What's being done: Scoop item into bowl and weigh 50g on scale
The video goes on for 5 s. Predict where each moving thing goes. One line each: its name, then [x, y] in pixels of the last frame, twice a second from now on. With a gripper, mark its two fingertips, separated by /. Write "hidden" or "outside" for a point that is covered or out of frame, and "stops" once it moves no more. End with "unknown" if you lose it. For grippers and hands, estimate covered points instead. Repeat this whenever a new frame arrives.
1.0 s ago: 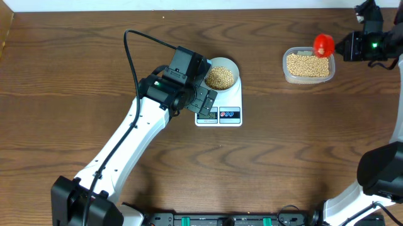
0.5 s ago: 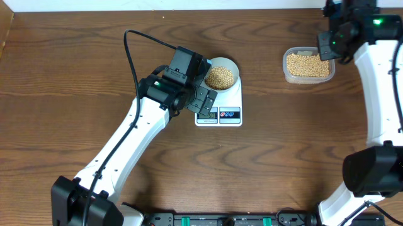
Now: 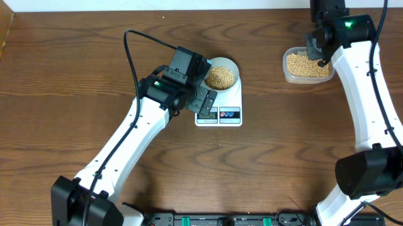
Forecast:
red measuring scoop: hidden [319, 53] [316, 59] [312, 64] [308, 70] stops
robot's right gripper: [330, 46]/[330, 46] [321, 49]/[321, 49] [313, 59]/[314, 60] [303, 71]/[317, 83] [308, 74]/[335, 89] [318, 91]/[353, 97] [327, 122]/[368, 126] [312, 123]/[351, 119] [295, 126]/[331, 118] [291, 131]/[325, 123] [291, 131]/[325, 123]

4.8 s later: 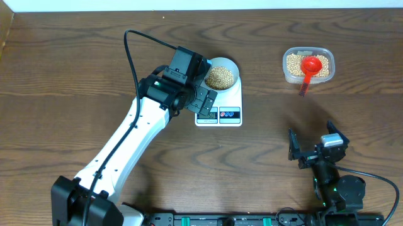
robot's left gripper: [182, 84]/[209, 100] [182, 84]/[209, 100] [180, 83]/[207, 100] [132, 65]/[169, 74] [91, 87]/[133, 90] [100, 114]/[139, 115] [107, 124]/[143, 124] [111, 128]/[145, 127] stops

